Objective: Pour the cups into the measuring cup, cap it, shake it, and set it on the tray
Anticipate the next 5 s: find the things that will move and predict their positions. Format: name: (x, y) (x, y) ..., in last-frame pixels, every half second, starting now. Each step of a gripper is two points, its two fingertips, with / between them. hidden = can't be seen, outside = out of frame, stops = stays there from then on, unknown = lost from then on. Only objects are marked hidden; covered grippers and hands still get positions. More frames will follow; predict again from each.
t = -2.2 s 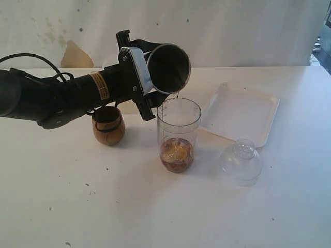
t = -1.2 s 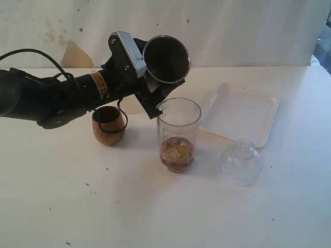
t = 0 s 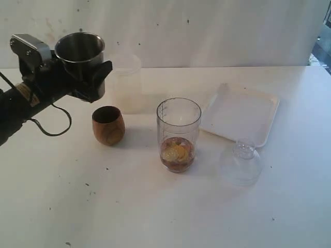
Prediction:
stainless steel cup: (84, 66) (46, 85) (51, 102) (54, 100) (57, 103) stops
robot's left gripper: (85, 49)/(110, 63) (44, 70)/(72, 77) (46, 88)/(73, 93) (50, 83)/(76, 88) (54, 89)/(78, 93) (50, 85)/(82, 90) (48, 83)/(81, 88) (38, 68)/(75, 74) (15, 36)/(58, 42) outside/(38, 29) outside/(16, 39)

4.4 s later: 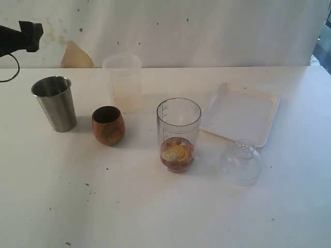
robot's left gripper: outside/(42, 26) outside/(18, 32) outside/(0, 30) outside outside outside outside outside outside outside outside
robot's right gripper: outside outside outside outside outside outside (313, 89)/outside (259, 131)/(299, 125) (235, 136)/(274, 131) (230, 142)/(266, 138) (222, 150)/(256, 143)

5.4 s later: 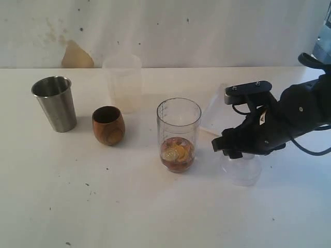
clear domed lid: (241, 163) (238, 163) (247, 153) (252, 110) (213, 94) (181, 91) (177, 97) (178, 97) (181, 98) (180, 101) (180, 103)
robot's right gripper: (225, 151)/(252, 144) (229, 149)/(248, 144) (234, 145)/(253, 140) (243, 90)/(266, 85) (204, 59)/(226, 55) (168, 71)/(188, 64) (164, 83)/(183, 73) (163, 80)/(182, 71) (169, 78)/(189, 69) (163, 86)/(183, 79) (169, 86)/(188, 77)

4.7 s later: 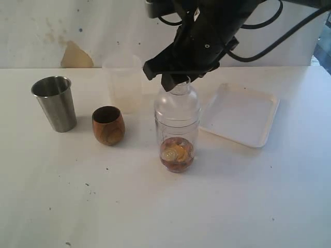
robot's right gripper: (164, 87)/(184, 79) (169, 86)/(189, 78) (162, 91)/(181, 83) (165, 95)/(186, 87) (159, 106)/(195, 91) (174, 50)/(211, 34) (214, 31)/(252, 21) (234, 69)/(276, 50) (262, 121)/(310, 106) (258, 140)/(303, 130) (202, 149)/(240, 122)

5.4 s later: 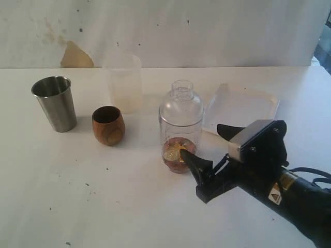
clear measuring cup: (180, 135) (180, 135) (180, 135) (181, 133) (182, 133) (183, 132) (200, 102) (203, 94) (198, 97) (196, 98) (210, 86)
clear domed lid: (181, 104) (181, 104) (181, 103) (182, 102) (183, 101) (184, 101) (203, 68) (206, 58) (201, 60) (199, 61) (216, 47)
robot's right gripper: (182, 153)/(216, 130) (166, 140)/(202, 118) (157, 135)/(191, 115) (157, 136)/(190, 117) (157, 136)/(190, 117) (159, 134)/(189, 118) (174, 101)/(208, 88) (177, 95)/(211, 81) (177, 95)/(210, 83) (180, 96)/(213, 82) (177, 87)/(210, 74)

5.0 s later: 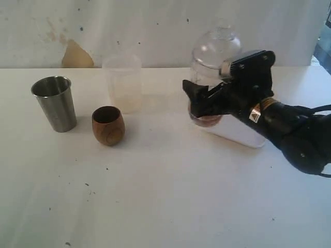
clear measuring cup: (211, 85) (210, 86) (205, 88) (186, 90) (189, 79) (198, 65) (194, 51) (190, 44) (186, 40) (181, 40) (171, 42)
clear domed lid: (217, 47) (216, 46) (209, 47) (188, 48) (192, 35) (198, 21) (185, 13) (175, 12) (165, 15) (154, 23) (142, 36)
robot's right gripper: (181, 86)/(213, 74) (154, 104)/(183, 86) (142, 111)/(172, 89) (145, 104)/(175, 82) (152, 89)/(184, 71) (174, 65)/(207, 51) (172, 56)/(200, 37) (168, 51)/(193, 29) (167, 50)/(186, 23) (164, 59)/(177, 30) (165, 49)/(167, 16)

